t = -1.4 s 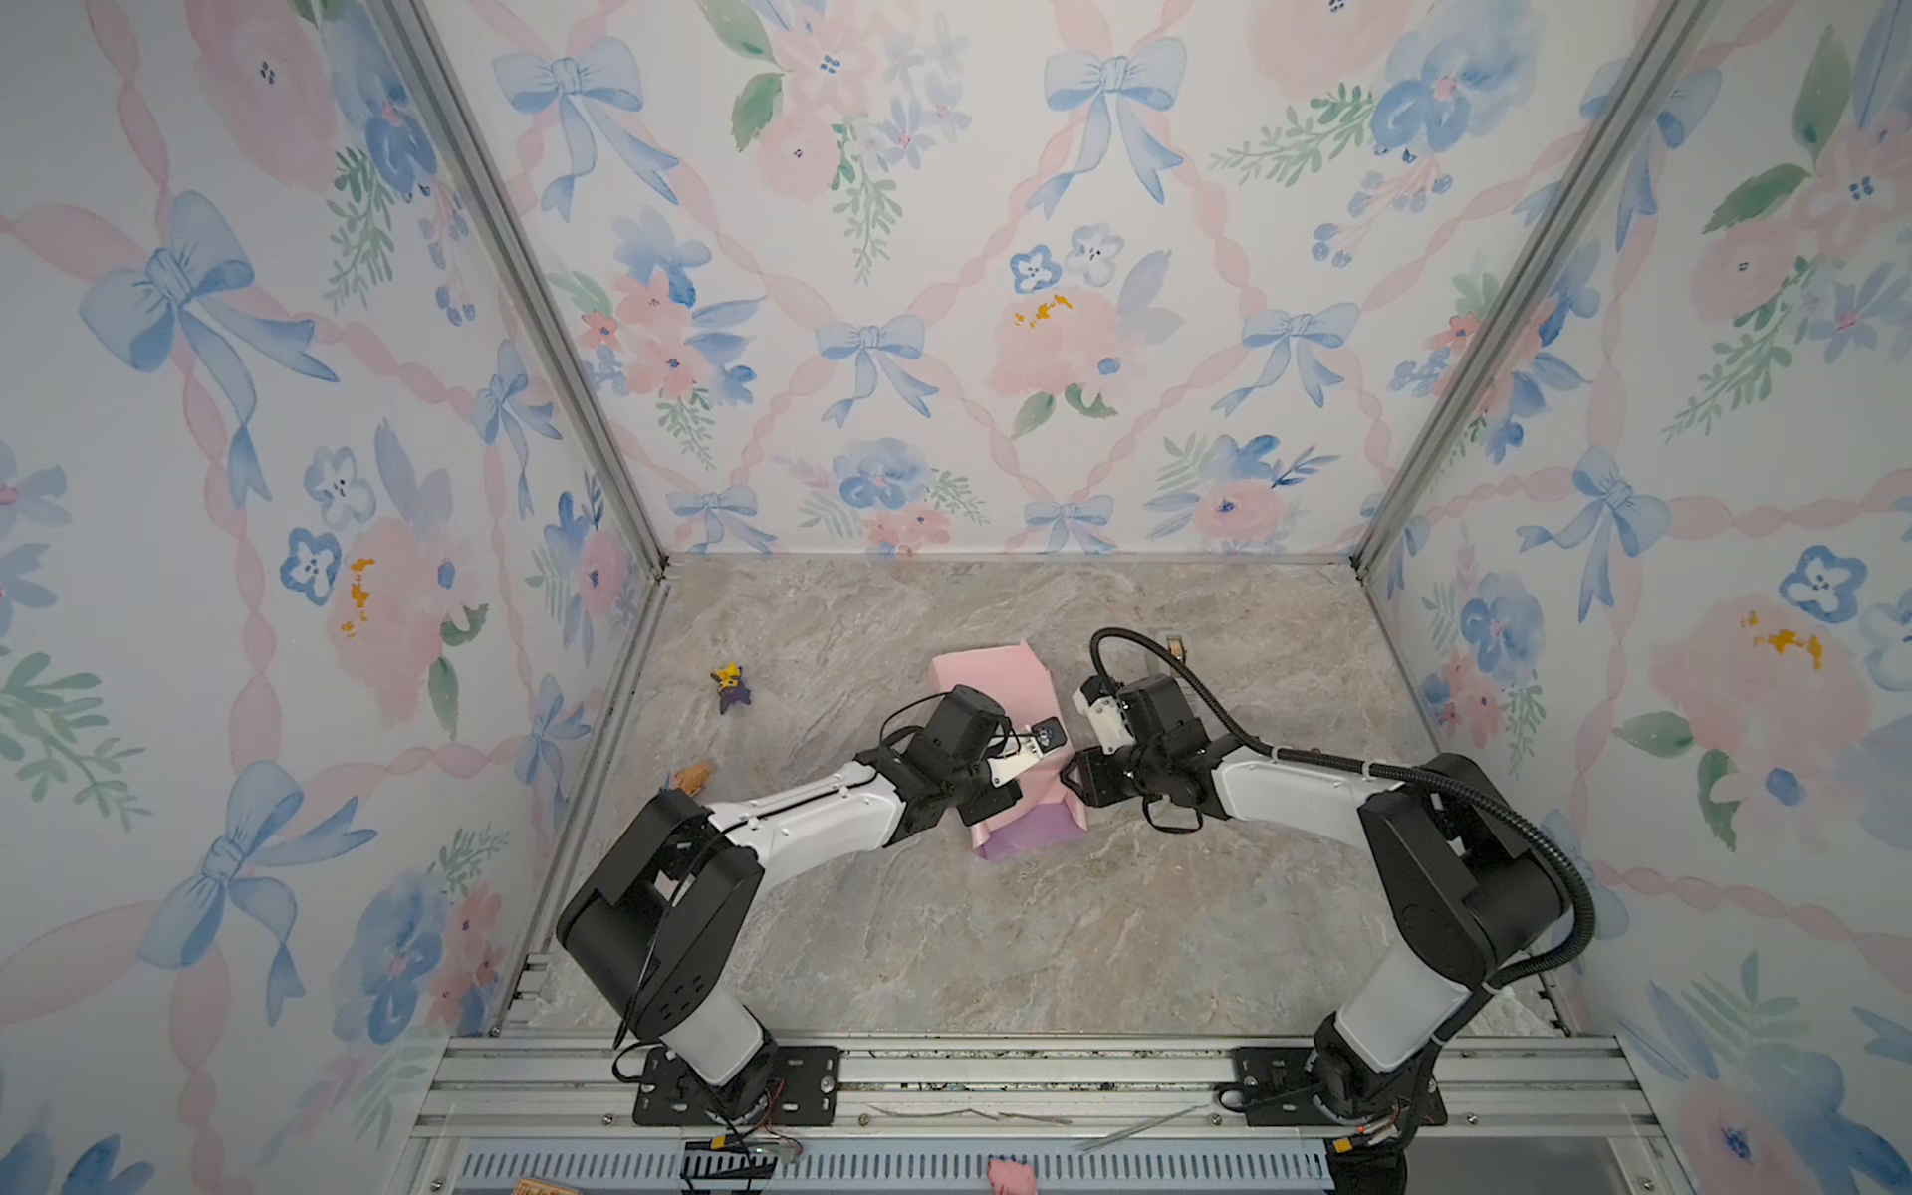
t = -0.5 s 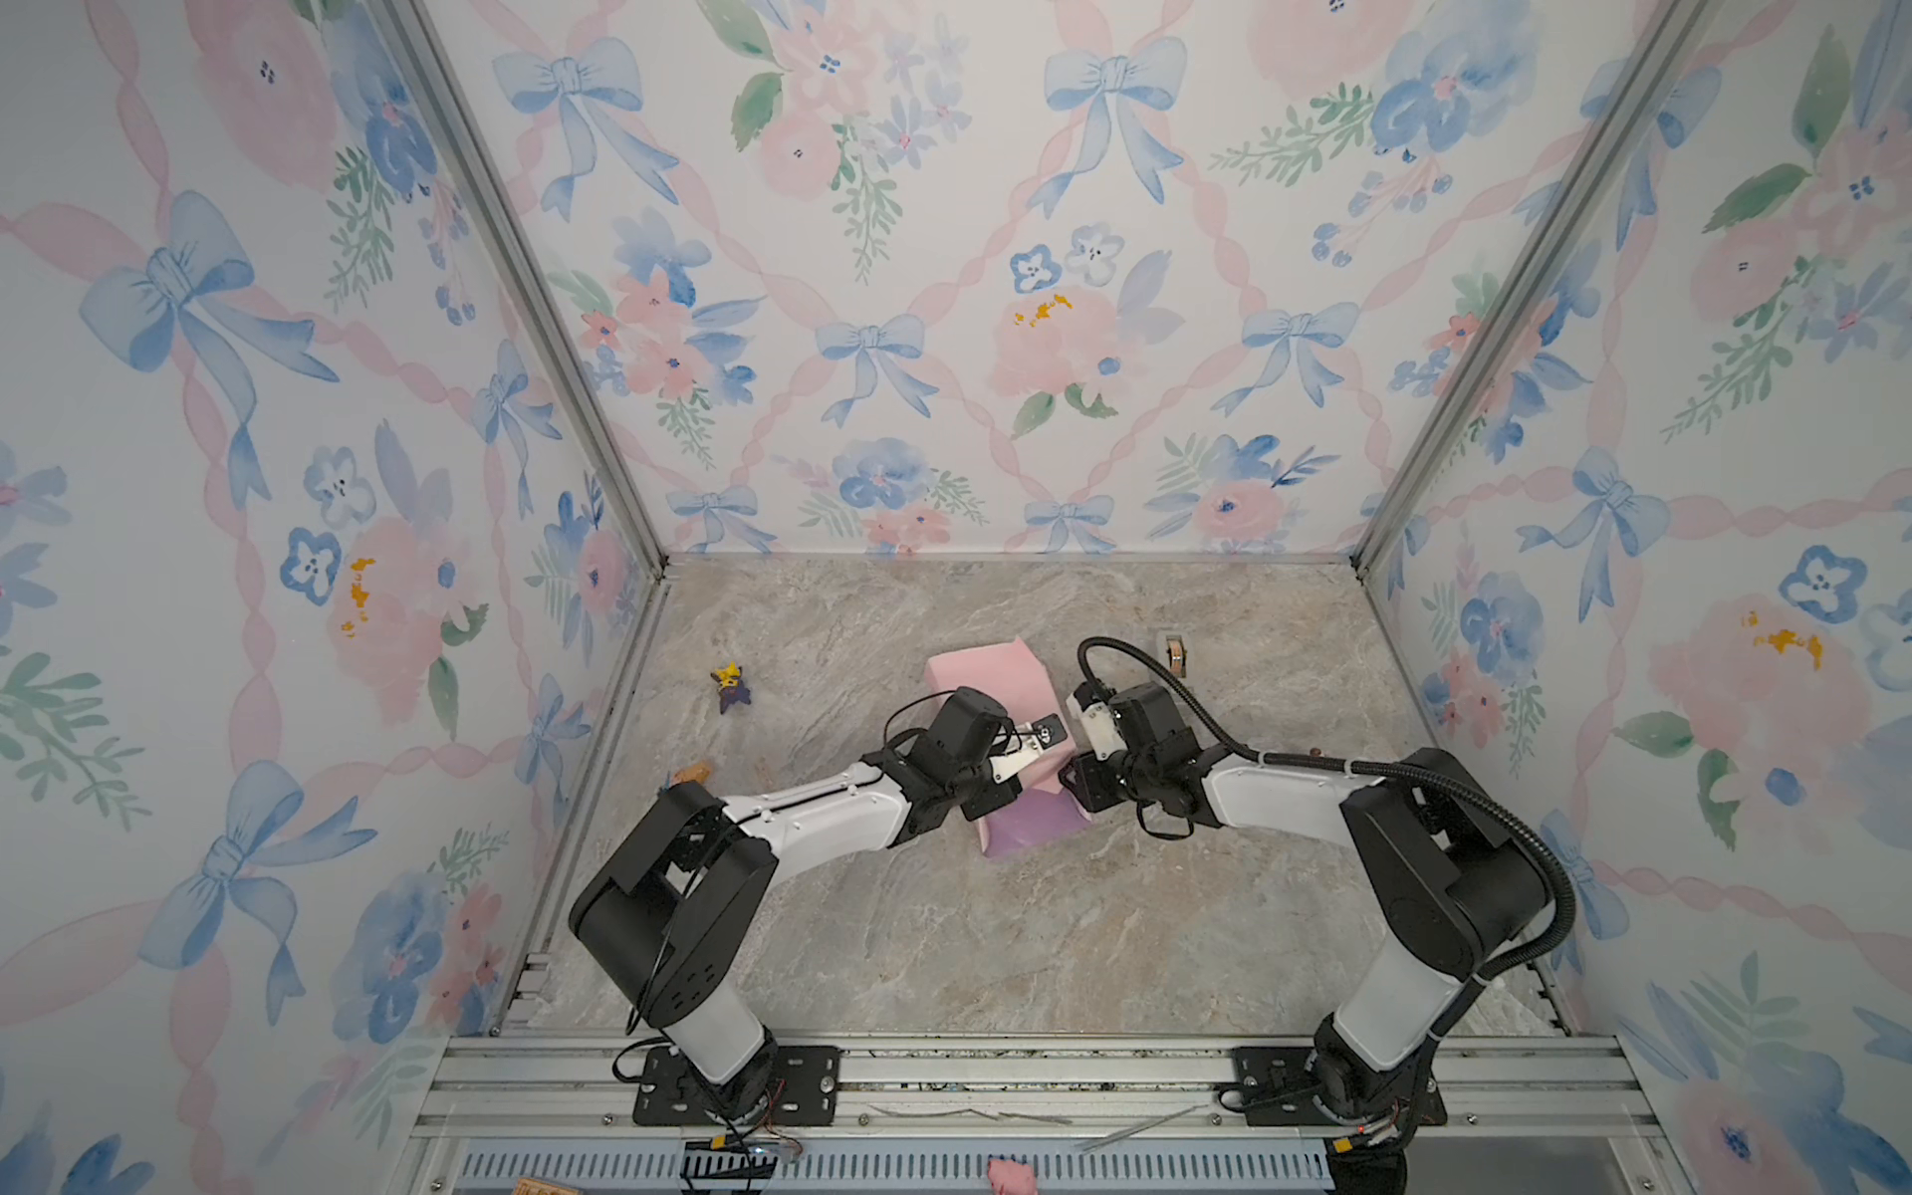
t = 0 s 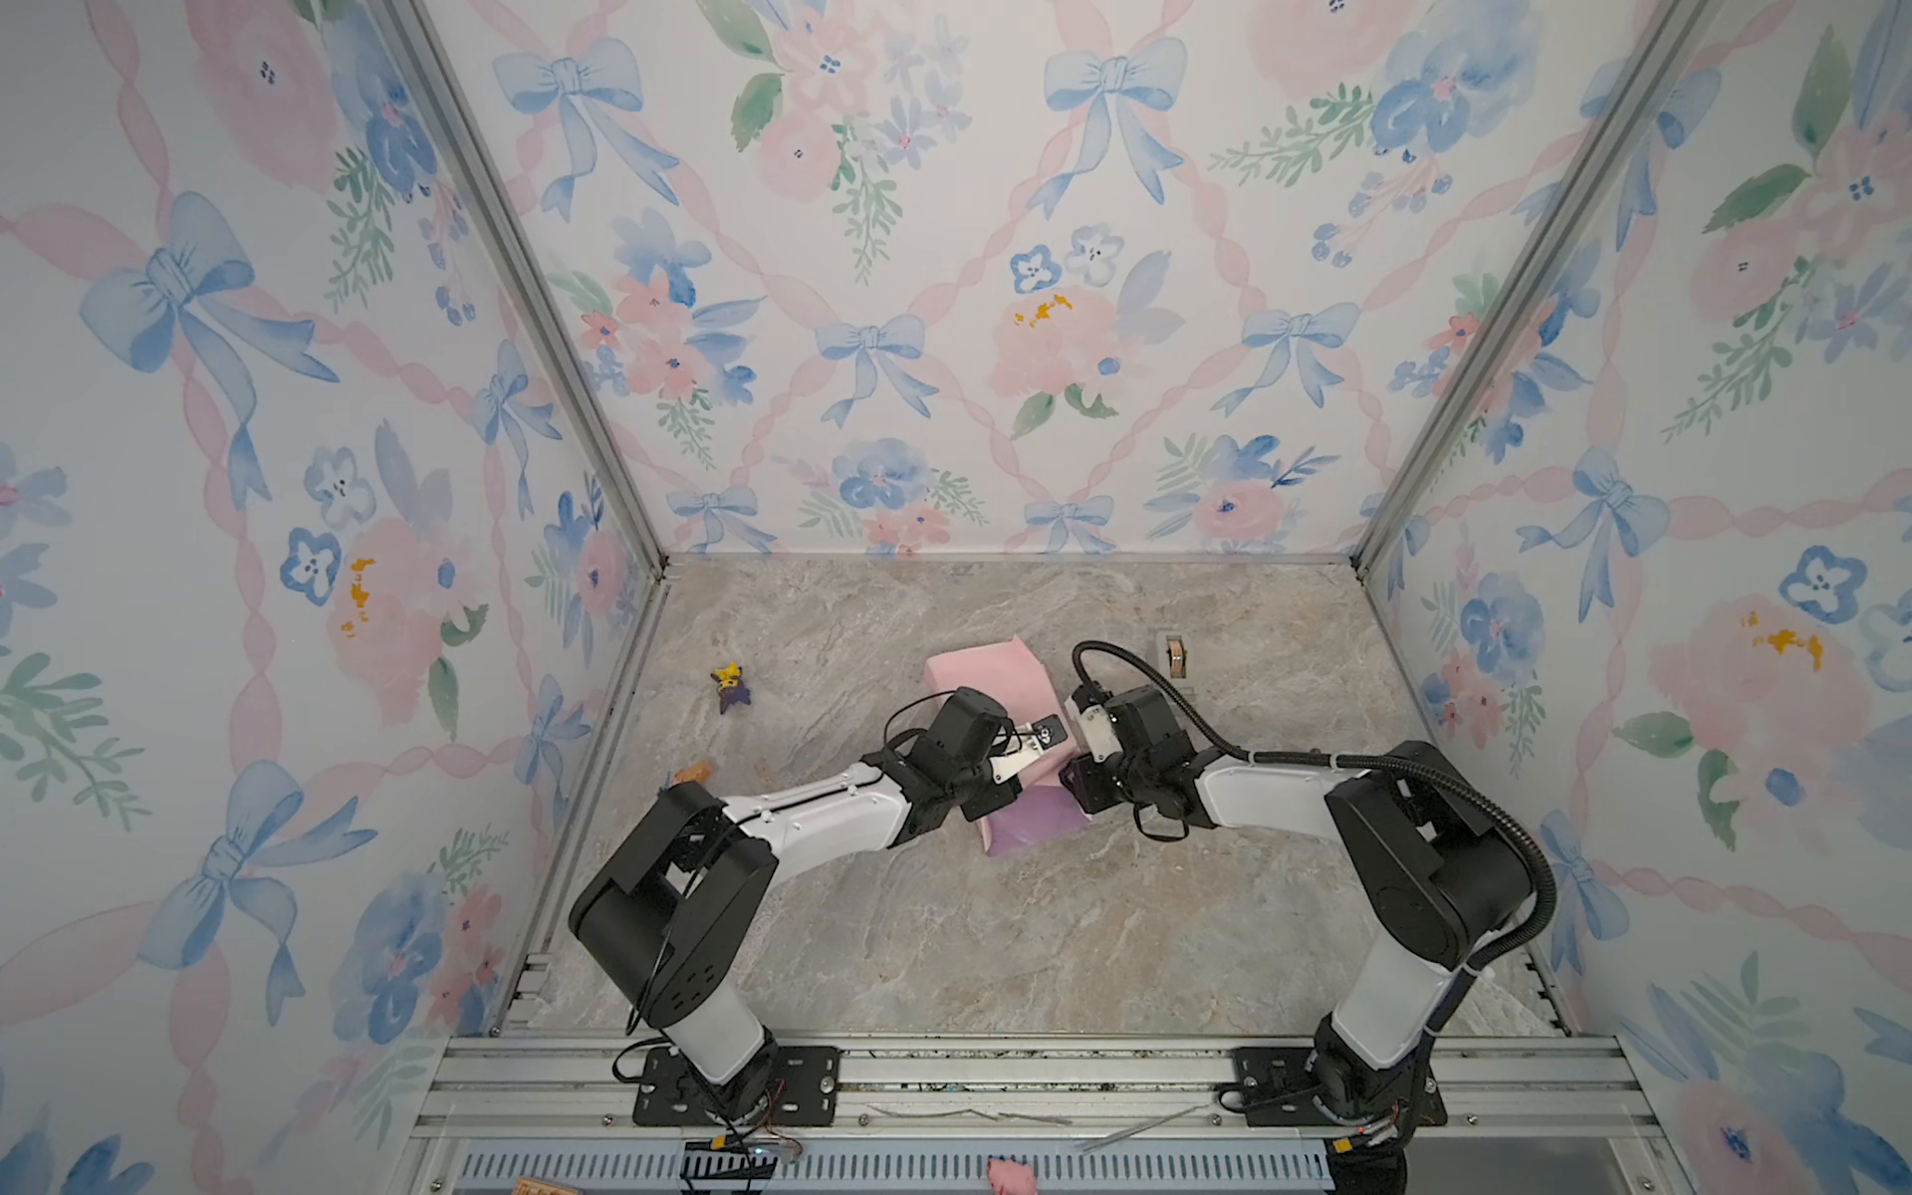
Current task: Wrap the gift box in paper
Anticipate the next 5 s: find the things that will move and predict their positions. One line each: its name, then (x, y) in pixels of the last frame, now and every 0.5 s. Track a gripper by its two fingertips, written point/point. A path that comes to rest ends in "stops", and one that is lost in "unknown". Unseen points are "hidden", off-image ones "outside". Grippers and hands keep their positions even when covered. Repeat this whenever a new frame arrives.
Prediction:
robot's left gripper: (998, 740)/(1013, 773) (998, 742)/(1013, 774) (997, 739)/(1015, 776) (942, 753)/(983, 784) (928, 788)/(964, 808) (932, 789)/(961, 805) (932, 789)/(961, 805) (927, 787)/(963, 803) (923, 801)/(958, 811) (934, 811)/(953, 815) (932, 769)/(972, 780)

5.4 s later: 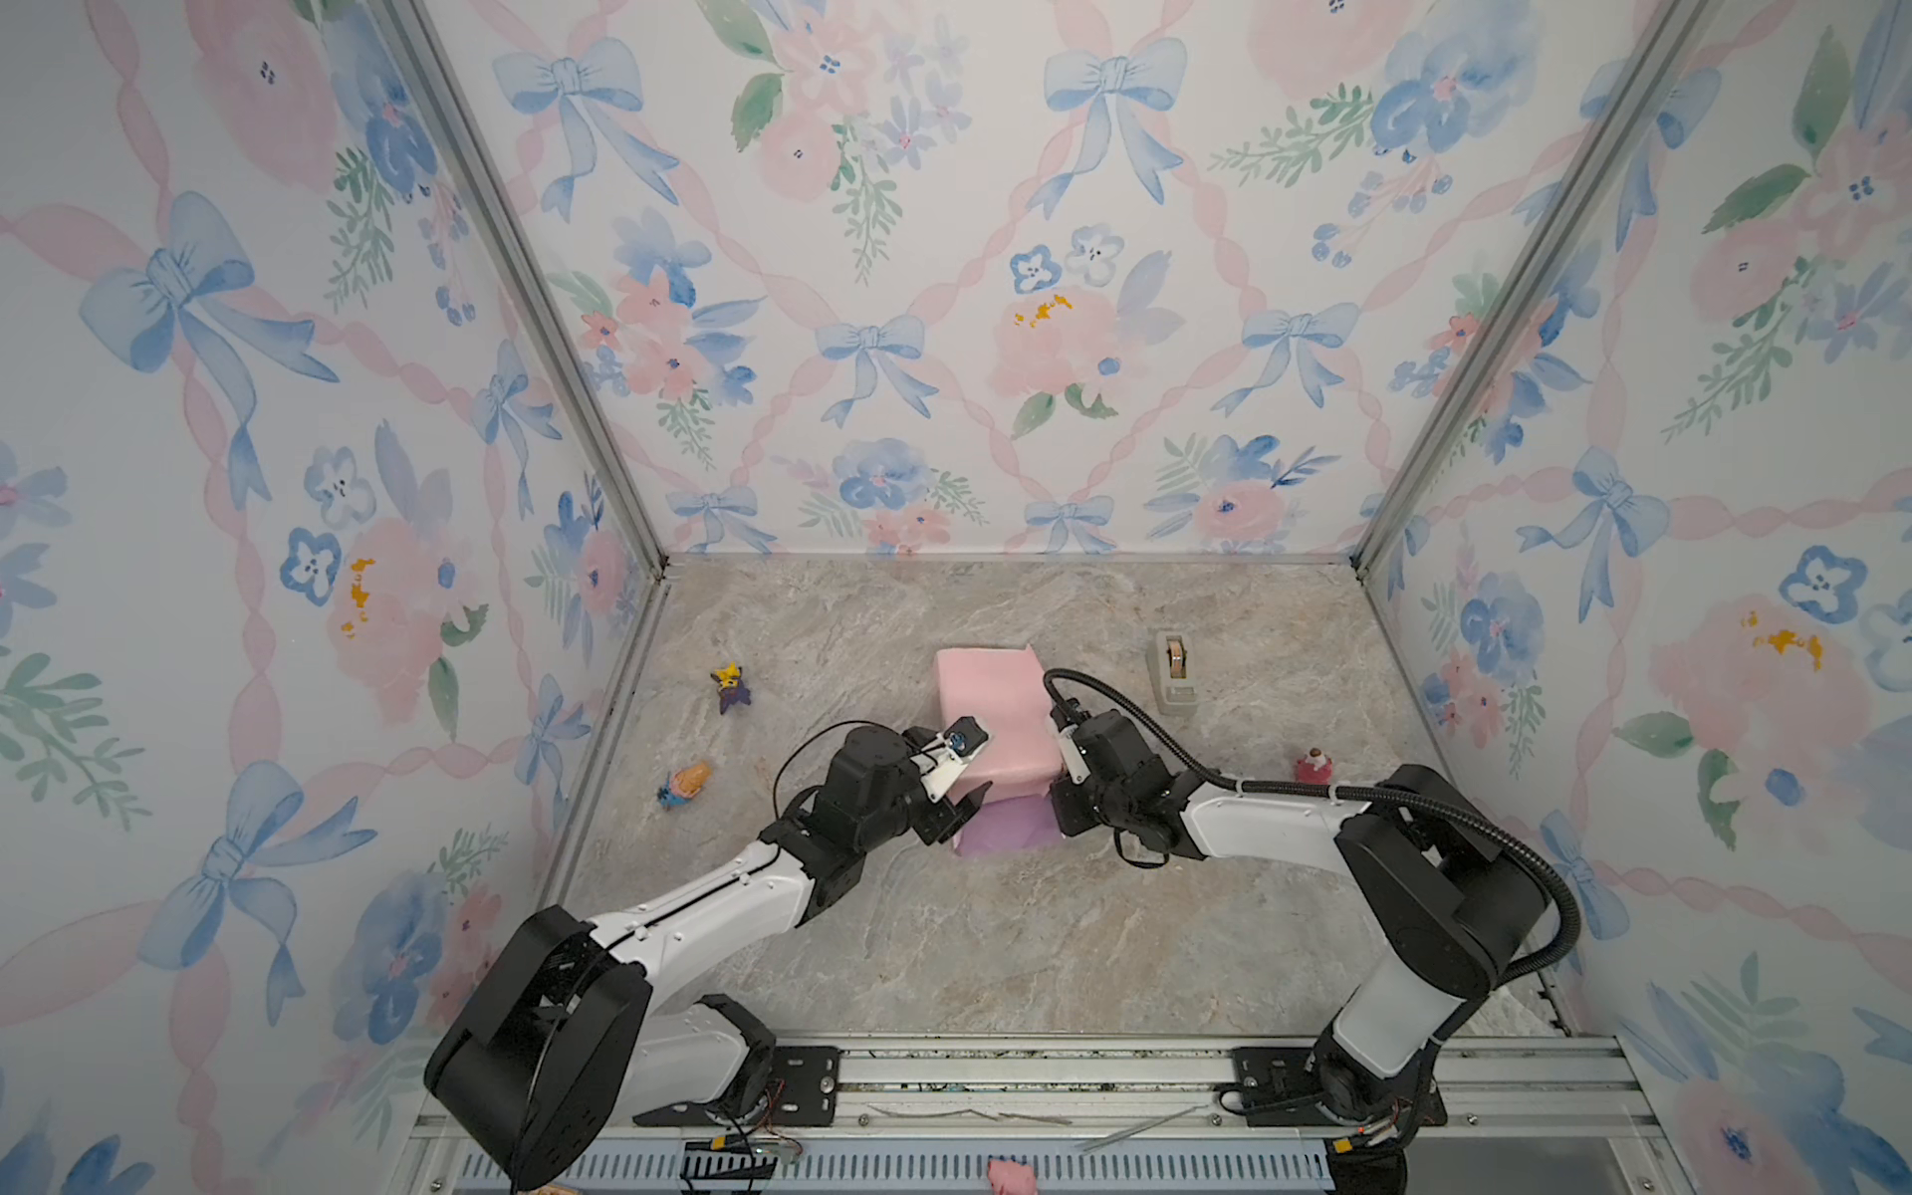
robot's left gripper: (953, 738)/(988, 784) (971, 747)/(986, 809) (973, 746)/(987, 808) (978, 748)/(991, 809) (993, 750)/(1003, 811) (1022, 739)/(1030, 804) (1022, 747)/(1025, 818) (1030, 753)/(1033, 817) (1026, 751)/(1029, 794) (1029, 752)/(1033, 806) (1044, 744)/(1051, 795)
robot's right gripper: (1054, 788)/(1056, 787) (1055, 788)/(1057, 787) (1062, 791)/(1062, 791) (1084, 798)/(1085, 798) (1081, 801)/(1082, 801) (1078, 807)/(1097, 796) (1111, 808)/(1135, 799) (1115, 803)/(1139, 799) (1087, 811)/(1111, 805) (1083, 807)/(1107, 802) (1101, 802)/(1128, 796)

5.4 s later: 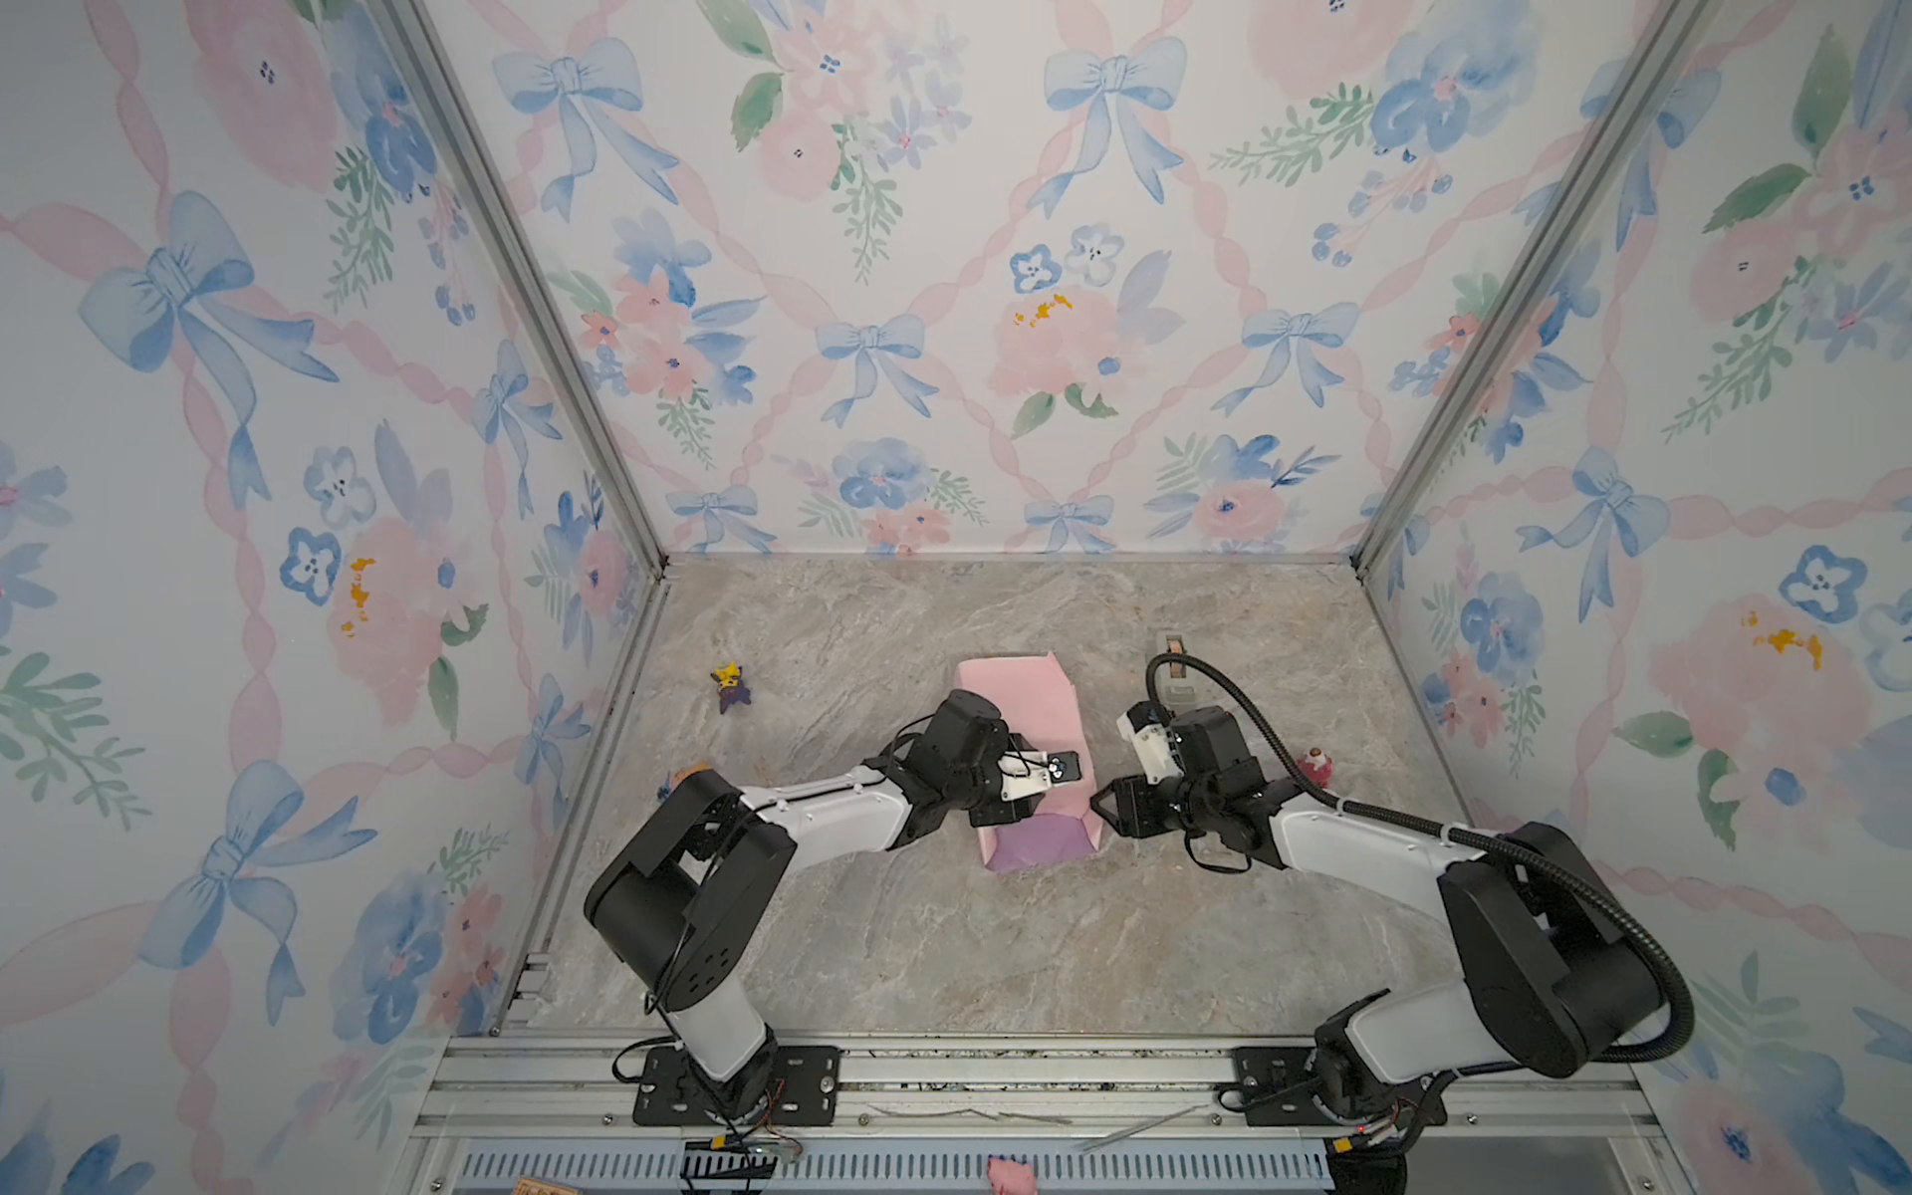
robot's right gripper: (1092, 804)/(1118, 798) (1080, 810)/(1105, 809) (1079, 814)/(1103, 815) (1066, 814)/(1085, 812) (1051, 816)/(1069, 814) (1038, 813)/(1058, 810) (1057, 813)/(1077, 809) (1082, 821)/(1083, 821) (1055, 809)/(1056, 809) stops

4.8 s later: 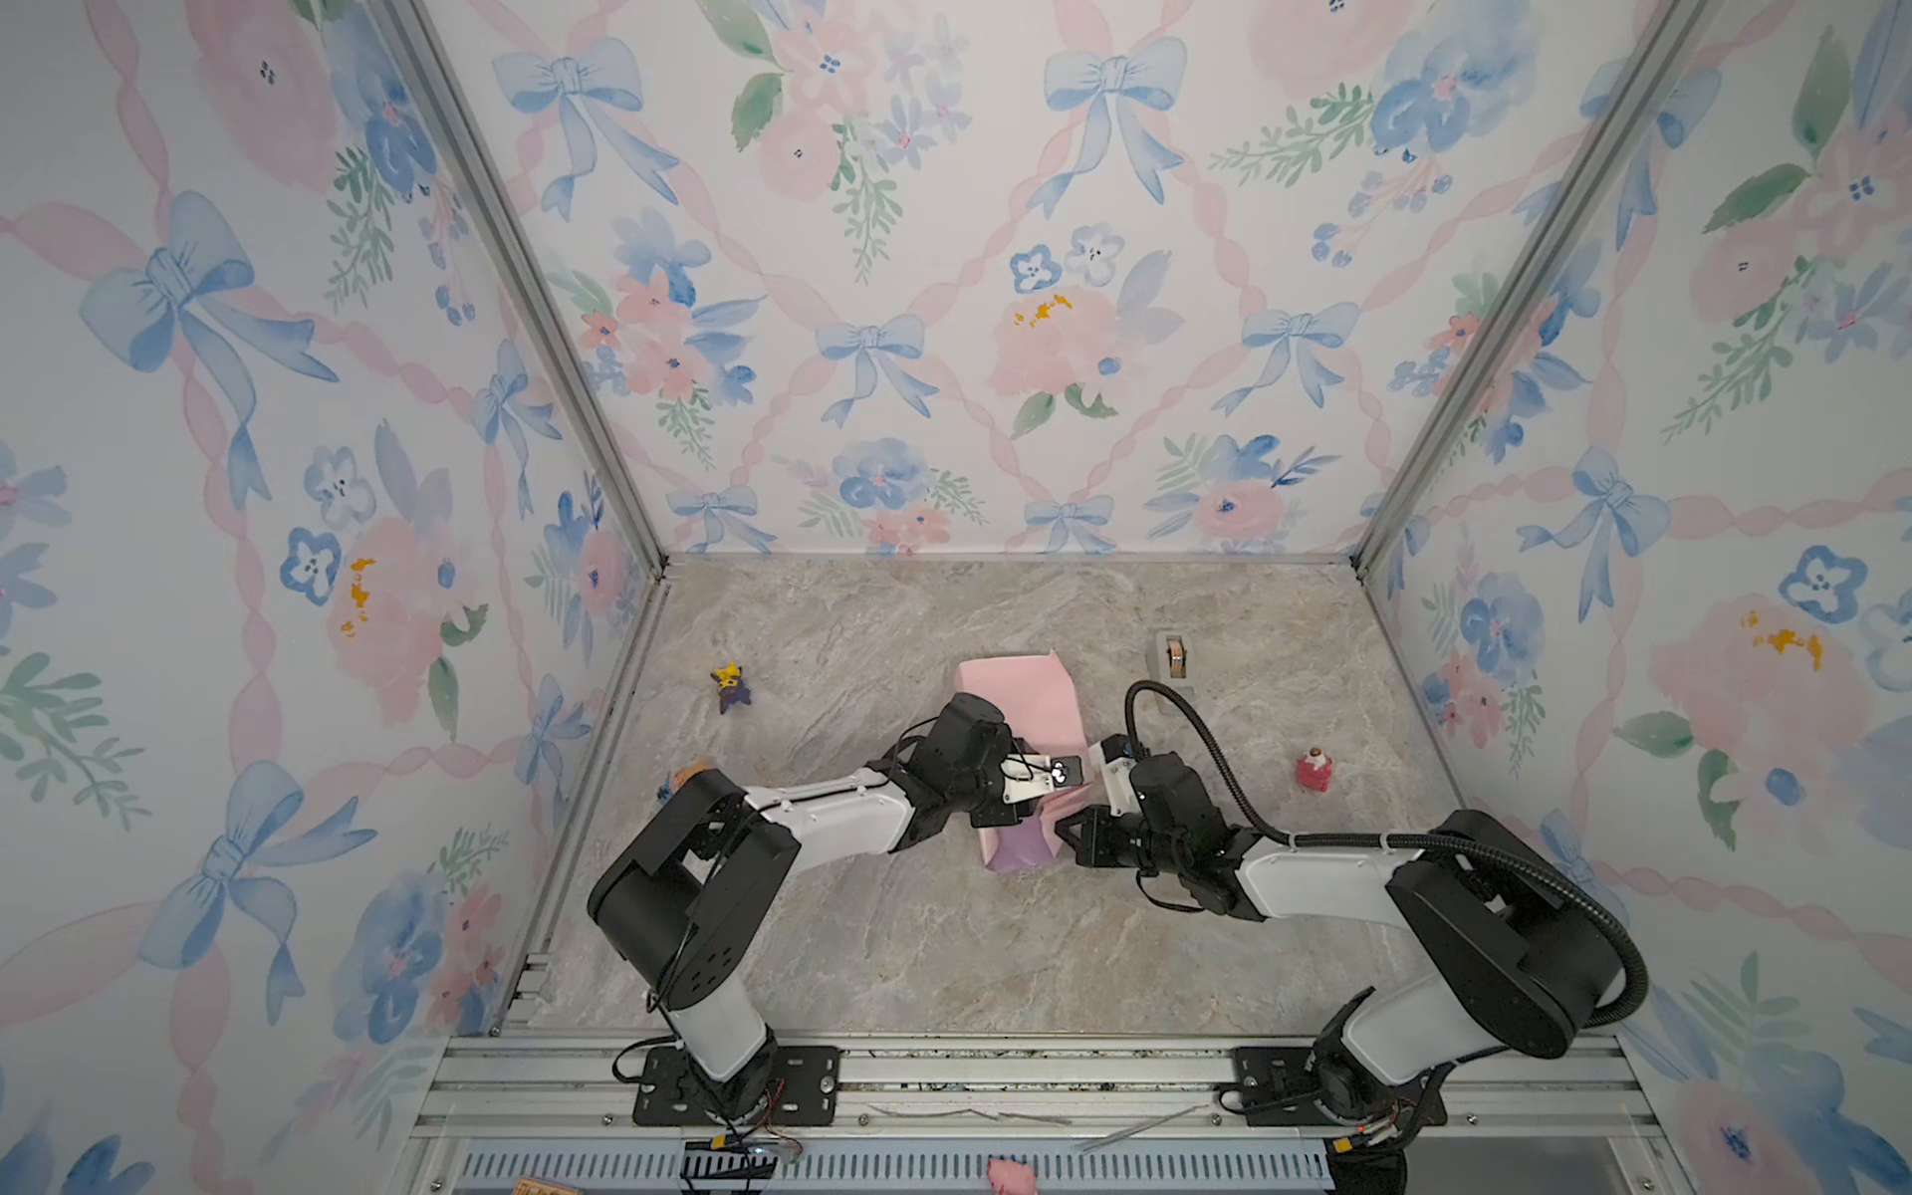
robot's left gripper: (1036, 757)/(1041, 792) (1036, 757)/(1041, 792) (1037, 752)/(1044, 796) (974, 662)/(1023, 704) (930, 732)/(973, 737) (974, 732)/(1007, 735) (954, 727)/(991, 736) (951, 805)/(984, 816) (968, 801)/(993, 809) stops
robot's right gripper: (1056, 829)/(1056, 829) (1045, 814)/(1046, 814) (1050, 820)/(1057, 821) (1089, 736)/(1114, 738) (1068, 738)/(1093, 745) (1072, 761)/(1093, 771) (1073, 730)/(1100, 739) (1070, 747)/(1097, 754) stops

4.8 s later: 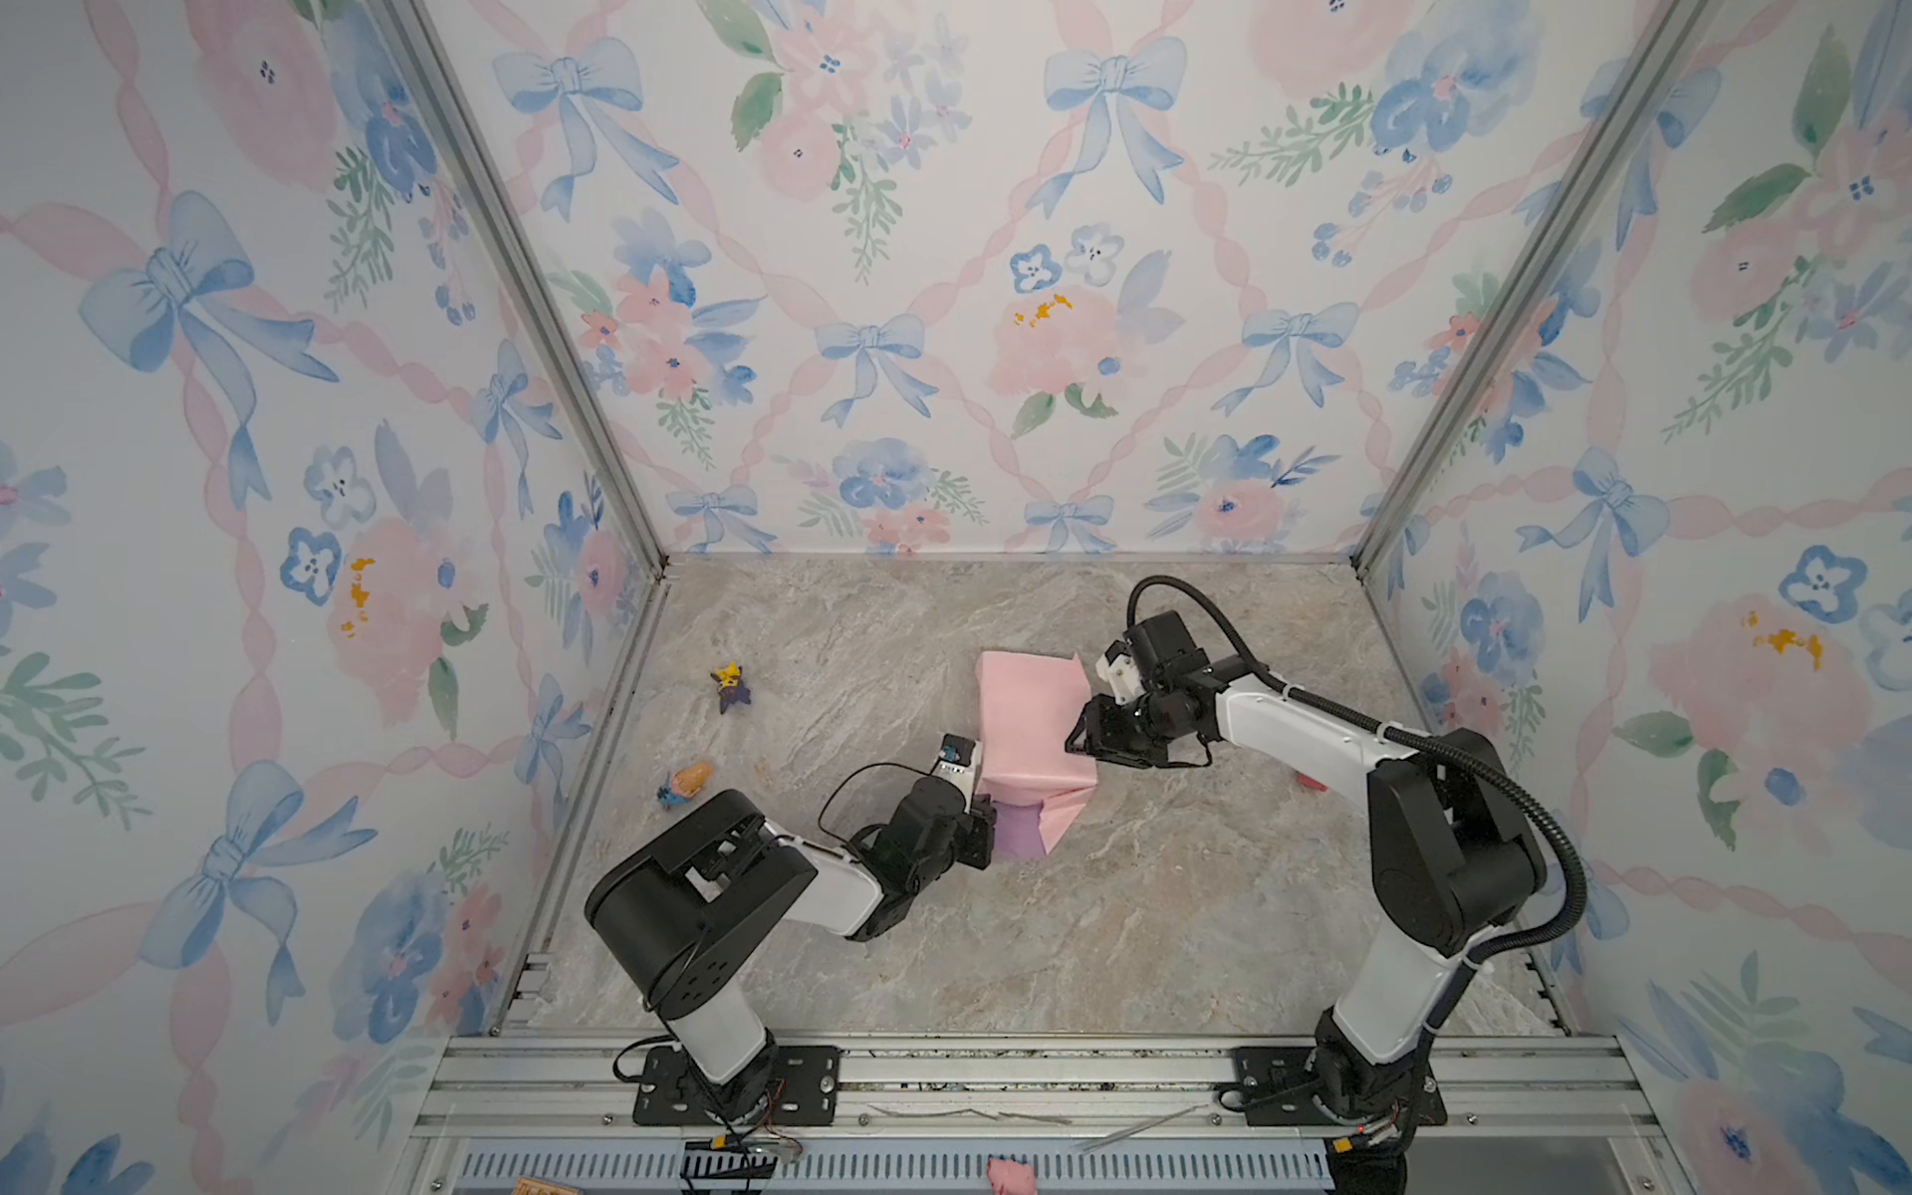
robot's left gripper: (988, 799)/(989, 799) (940, 769)/(963, 773) (950, 810)/(959, 811) (994, 807)/(1000, 809) (1008, 801)/(1013, 804) (1016, 799)/(1021, 801) (1014, 804)/(1023, 808) (1024, 813)/(1035, 818) (996, 792)/(1007, 796) (1008, 813)/(1013, 815) (1029, 804)/(1035, 807)

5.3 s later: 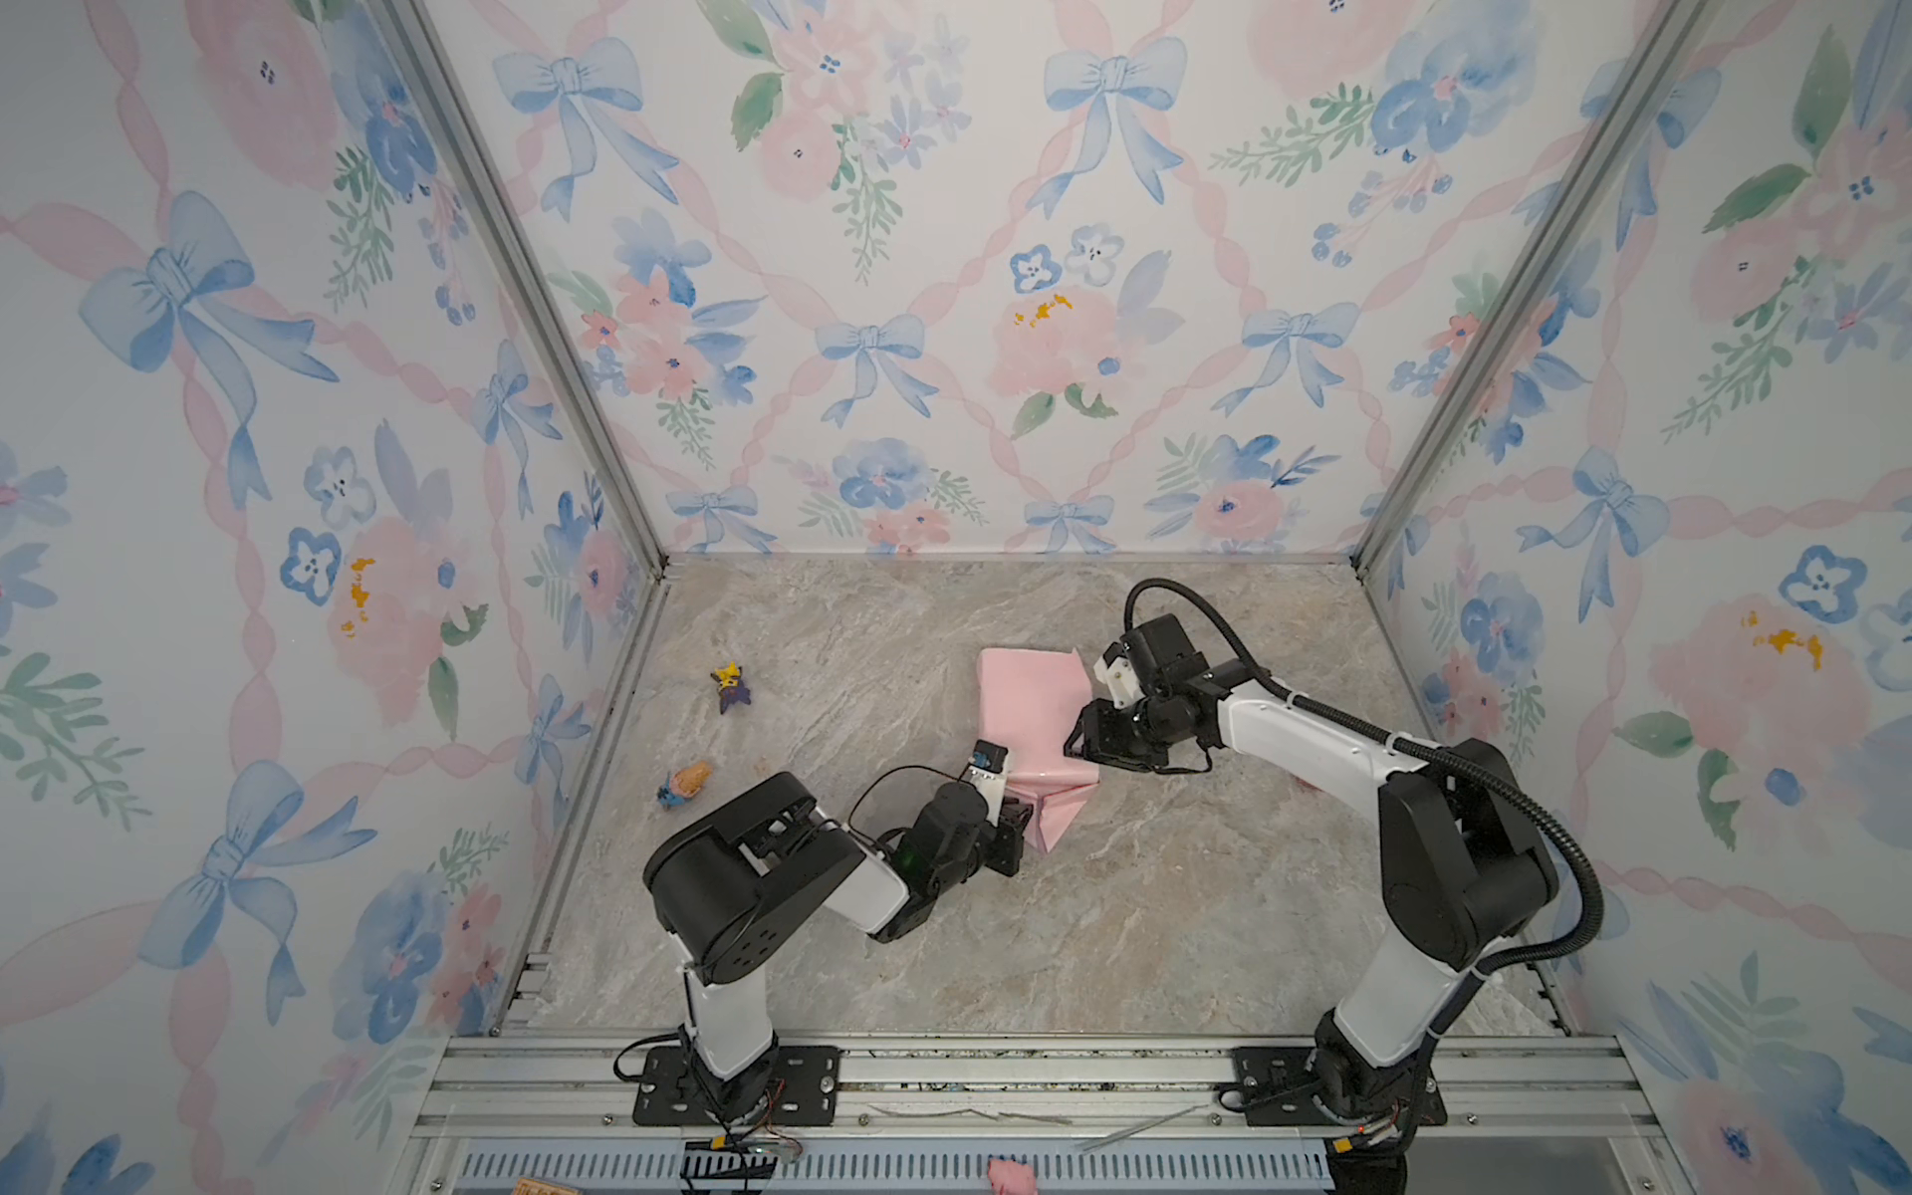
robot's left gripper: (1021, 804)/(1034, 810) (961, 720)/(996, 721) (989, 729)/(1016, 726) (981, 747)/(1004, 743) (977, 796)/(1002, 792) (980, 732)/(1000, 735) (1011, 738)/(1025, 743) stops
robot's right gripper: (1066, 751)/(1095, 757) (1085, 725)/(1112, 737) (1076, 731)/(1097, 741) (1065, 733)/(1079, 738) (1031, 722)/(1048, 726) (1098, 693)/(1119, 703) (1103, 820)/(1123, 839) (1079, 849)/(1099, 874) (1061, 822)/(1076, 849) (1063, 801)/(1079, 828) (1065, 794)/(1084, 818)

